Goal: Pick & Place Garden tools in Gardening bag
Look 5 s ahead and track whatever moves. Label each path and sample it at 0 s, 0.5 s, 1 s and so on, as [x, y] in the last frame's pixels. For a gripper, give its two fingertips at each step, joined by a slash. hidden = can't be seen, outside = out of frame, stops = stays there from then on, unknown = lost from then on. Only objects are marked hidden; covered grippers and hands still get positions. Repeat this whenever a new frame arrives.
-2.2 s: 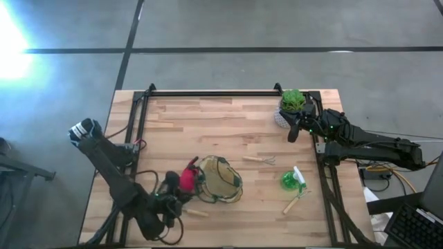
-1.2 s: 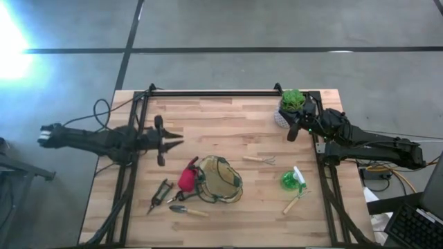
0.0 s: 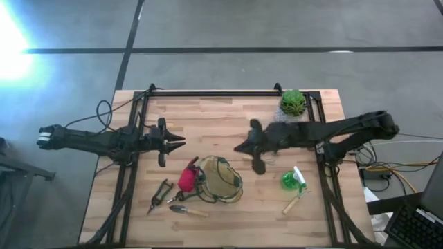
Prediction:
robot's right gripper: [234, 151]/[234, 151] [229, 177]/[229, 173] [225, 189]/[225, 184] [226, 185]/[227, 178] [226, 187]/[227, 180] [227, 187]/[228, 180] [228, 186]/[228, 181] [228, 182]/[228, 182] [224, 177]/[225, 176] stops

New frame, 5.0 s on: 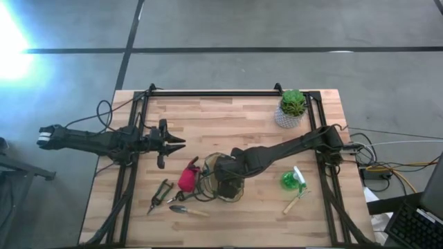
robot's left gripper: [186, 141]/[186, 145] [186, 141]/[186, 145] [186, 141]/[186, 145] [186, 141]/[186, 145] [188, 146]/[187, 150] [195, 152]/[194, 156] [202, 163]/[201, 166] [210, 171]/[210, 171] [217, 174]/[217, 174] [221, 175]/[221, 175] [222, 174]/[222, 174]
robot's right gripper: [224, 179]/[226, 173] [225, 179]/[226, 175] [223, 179]/[223, 179] [222, 185]/[222, 185] [224, 179]/[224, 179] [224, 177]/[224, 177] stops

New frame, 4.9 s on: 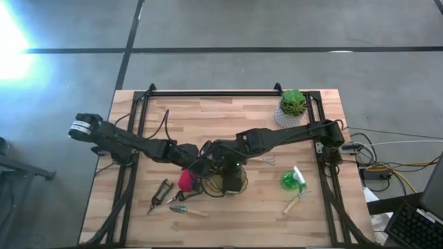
tan gardening bag with green handles: [224, 174] [224, 175] [226, 173] [227, 170] [227, 170] [227, 170] [227, 170] stops
robot's left gripper: [222, 174]/[222, 174] [224, 171]/[224, 171] [227, 161]/[227, 161] [222, 164]/[221, 164] [221, 157]/[219, 162] [223, 156]/[221, 161] [226, 157]/[222, 161] [225, 156]/[222, 160] [224, 159]/[224, 159] [226, 165]/[226, 165] [229, 162]/[229, 162]
robot's right gripper: [222, 178]/[222, 175] [228, 178]/[227, 171] [232, 177]/[231, 169] [241, 178]/[241, 171] [243, 172]/[244, 166] [243, 169]/[243, 163] [244, 170]/[245, 163] [245, 169]/[246, 164] [245, 168]/[246, 164] [246, 170]/[246, 166] [246, 171]/[246, 168]

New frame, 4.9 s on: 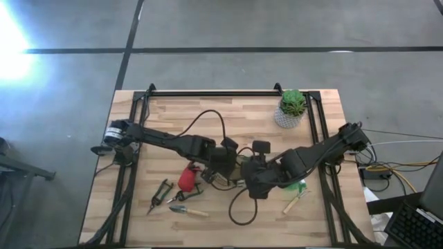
tan gardening bag with green handles: [229, 167] [230, 167] [231, 166] [232, 165] [231, 164] [230, 162] [229, 160] [229, 158] [228, 155] stops
robot's left gripper: [228, 162]/[228, 163] [230, 160]/[230, 160] [230, 158]/[230, 158] [230, 157]/[230, 158] [230, 157]/[230, 158] [229, 157]/[228, 159] [230, 156]/[227, 160] [228, 144]/[223, 153] [223, 137]/[219, 147] [212, 126]/[210, 137] [207, 125]/[206, 136]
robot's right gripper: [246, 170]/[247, 166] [242, 177]/[242, 174] [241, 171]/[241, 168] [239, 164]/[239, 164] [236, 158]/[236, 158] [235, 150]/[235, 150] [230, 149]/[230, 149] [229, 149]/[229, 149] [224, 142]/[224, 142] [224, 137]/[224, 137] [224, 130]/[224, 130]

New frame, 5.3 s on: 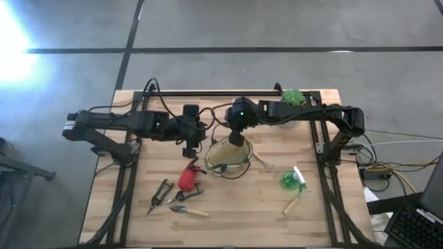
robot's left gripper: [207, 125]/[207, 136] [209, 130]/[208, 141] [203, 131]/[202, 141] [192, 128]/[193, 139] [185, 134]/[187, 144] [189, 126]/[193, 135] stops
robot's right gripper: [225, 125]/[225, 125] [231, 124]/[231, 124] [254, 134]/[254, 134] [270, 144]/[270, 144] [272, 155]/[272, 155] [295, 169]/[295, 169] [308, 187]/[308, 187] [308, 188]/[311, 187] [301, 181]/[307, 178] stops

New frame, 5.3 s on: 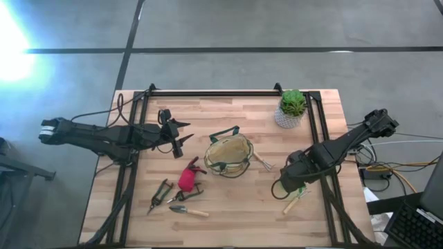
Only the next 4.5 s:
green spray bottle: [293, 183] [293, 182] [288, 181] [271, 166] [254, 141] [241, 138] [234, 141] [235, 144] [240, 146] [243, 149]
robot's right gripper: [299, 185]/[305, 183] [303, 184]/[304, 183] [301, 185]/[302, 184] [290, 174]/[291, 173] [276, 142]/[277, 140] [271, 135]/[271, 133] [253, 136]/[252, 135] [255, 140]/[255, 138] [257, 142]/[257, 141] [259, 146]/[259, 144]

